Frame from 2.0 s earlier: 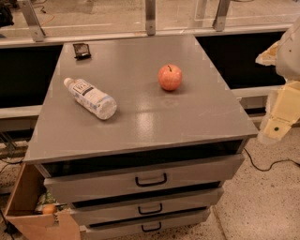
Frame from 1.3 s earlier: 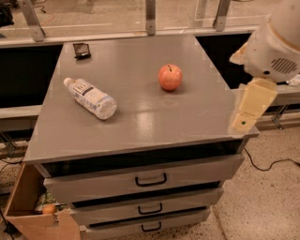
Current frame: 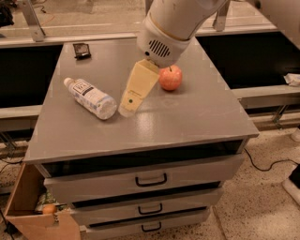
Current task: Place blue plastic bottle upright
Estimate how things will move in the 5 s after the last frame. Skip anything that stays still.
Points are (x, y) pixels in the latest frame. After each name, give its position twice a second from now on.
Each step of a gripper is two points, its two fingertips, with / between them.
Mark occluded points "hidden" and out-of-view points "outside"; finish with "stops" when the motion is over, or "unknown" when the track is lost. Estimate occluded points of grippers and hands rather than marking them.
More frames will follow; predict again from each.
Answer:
clear plastic water bottle: (92, 99) (92, 99) (92, 99) (92, 99) (92, 99) (92, 99) (92, 99) (91, 96) (88, 89) (84, 81) (75, 75)
robot gripper with yellow fingers: (125, 113)/(143, 51) (103, 114)/(125, 54) (78, 112)/(106, 57) (65, 110)/(99, 60) (60, 110)/(99, 66) (58, 109)/(102, 71) (64, 110)/(101, 79) (74, 104)/(94, 83) (72, 95)/(90, 75) (67, 86)/(86, 66) (53, 79)/(71, 58)

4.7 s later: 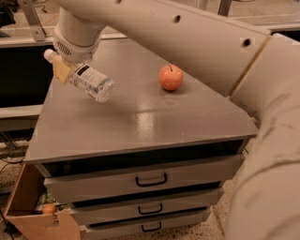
clear plastic water bottle: (82, 77) (71, 73) (69, 64) (68, 56) (67, 58) (75, 61) (87, 68) (98, 74) (104, 79) (107, 83) (107, 86)
robot gripper with yellow fingers: (64, 83)/(83, 63) (48, 77)/(65, 55) (45, 65)/(62, 45) (45, 56)/(61, 37) (45, 58)/(61, 38) (53, 61)/(70, 41) (68, 68)/(85, 48) (81, 74)/(98, 54) (87, 78)/(106, 59) (90, 82)/(110, 64) (91, 85)/(111, 68)

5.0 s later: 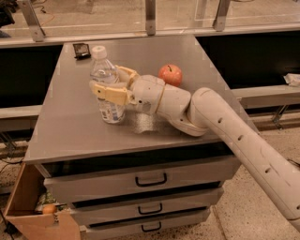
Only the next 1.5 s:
clear plastic water bottle: (107, 86) (111, 89) (112, 91) (112, 91)
robot gripper with yellow fingers: (91, 85)/(111, 68) (95, 88)/(114, 71) (97, 94)/(118, 75) (104, 108)/(132, 66)

